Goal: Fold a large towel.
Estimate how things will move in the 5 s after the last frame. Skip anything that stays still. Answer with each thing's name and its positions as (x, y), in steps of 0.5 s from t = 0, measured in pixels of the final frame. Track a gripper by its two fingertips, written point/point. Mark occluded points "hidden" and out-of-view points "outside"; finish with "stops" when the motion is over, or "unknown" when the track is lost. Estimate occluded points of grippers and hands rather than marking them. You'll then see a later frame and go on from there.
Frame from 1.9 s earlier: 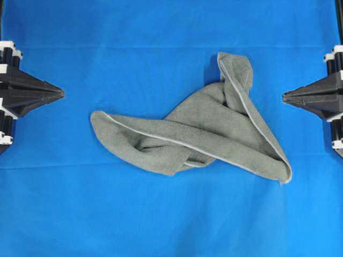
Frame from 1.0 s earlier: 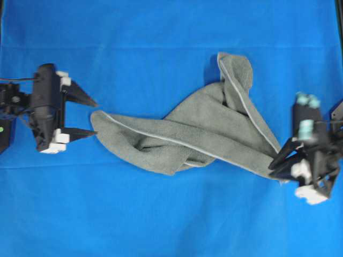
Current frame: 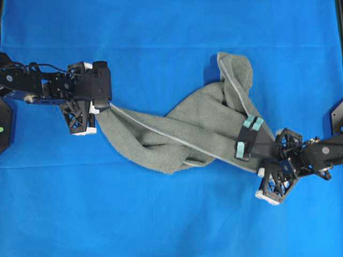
grey towel: (199, 126) (196, 124) (187, 116) (188, 71) (200, 27) (187, 58) (184, 149) (188, 130) (191, 92) (192, 99) (191, 117)
robot's left gripper: (111, 104)/(111, 108) (114, 104)/(114, 108) (107, 88)/(106, 93) (102, 19)/(102, 25) outside (59, 64)/(58, 72) (34, 112)/(32, 121) (64, 32)/(67, 37) outside (95, 42)/(96, 47) (101, 123)/(102, 127)
robot's right gripper: (257, 175)/(260, 166) (252, 167)/(255, 157) (265, 133)/(269, 120) (290, 24)/(300, 12) outside outside outside (342, 17)/outside outside (286, 22)/(296, 13) (266, 133)/(272, 124)

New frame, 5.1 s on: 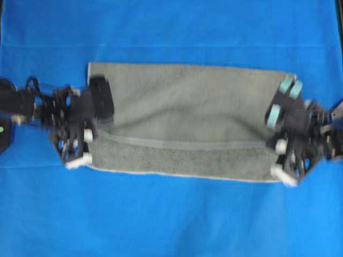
grey towel: (190, 121) (190, 123) (189, 125) (188, 127) (188, 126) (187, 125) (186, 99) (189, 82) (193, 87) (211, 97) (259, 109)
robot's left gripper: (99, 135)/(99, 139) (97, 158)/(98, 162) (98, 151)/(99, 180) (110, 73)/(113, 99) (105, 65)/(109, 86) (99, 79)/(99, 83) (91, 67)/(92, 72) (85, 84)/(86, 89) (138, 180)/(136, 187) (222, 238)/(221, 246) (298, 249)/(298, 256)
robot's right gripper: (265, 150)/(270, 141) (265, 178)/(269, 168) (267, 195)/(276, 164) (269, 104)/(289, 79) (272, 97)/(292, 76) (269, 93)/(275, 86) (279, 76)/(285, 66) (286, 42)/(294, 31) outside outside outside

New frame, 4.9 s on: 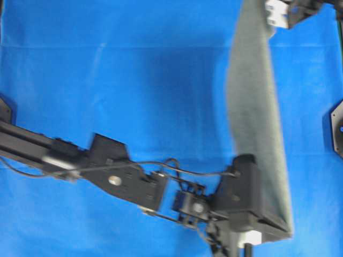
grey towel: (258, 110) (261, 107) (232, 115) (202, 123) (183, 127) (182, 125) (182, 125) (182, 126) (182, 126) (184, 108) (187, 93)
robot's left gripper: (287, 245)/(287, 253) (262, 236)/(263, 242) (175, 231)/(175, 236) (150, 222)/(151, 230) (139, 207)/(142, 242) (136, 97)/(143, 129) (119, 31)/(129, 65) outside/(147, 21) (143, 18)/(155, 34) (151, 17)/(153, 20) outside
robot's right gripper: outside outside (176, 13)/(181, 2) (168, 16)/outside (178, 14)/outside (229, 35)/(245, 1) (238, 60)/(251, 25) (217, 39)/(234, 15) (211, 39)/(226, 19) (218, 29)/(223, 21) outside

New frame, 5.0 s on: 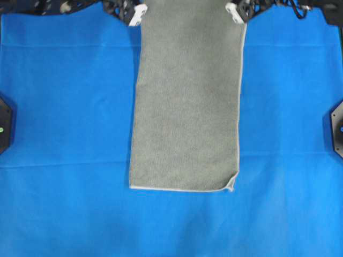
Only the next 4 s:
grey towel: (187, 92) (185, 128) (185, 139) (184, 140) stops
robot's left gripper: outside (134, 82)/(135, 87) (131, 168)/(131, 173) (133, 175)/(130, 186) (127, 156)/(118, 191) (70, 95)/(61, 138) (32, 70)/(31, 108) (42, 76)/(42, 111) (42, 76)/(42, 111)
robot's right gripper: outside (237, 90)/(240, 78) (229, 165)/(230, 154) (221, 180)/(223, 159) (228, 183)/(229, 144) (293, 130)/(294, 83) (318, 99)/(326, 61) (305, 97)/(318, 63) (306, 97)/(318, 63)

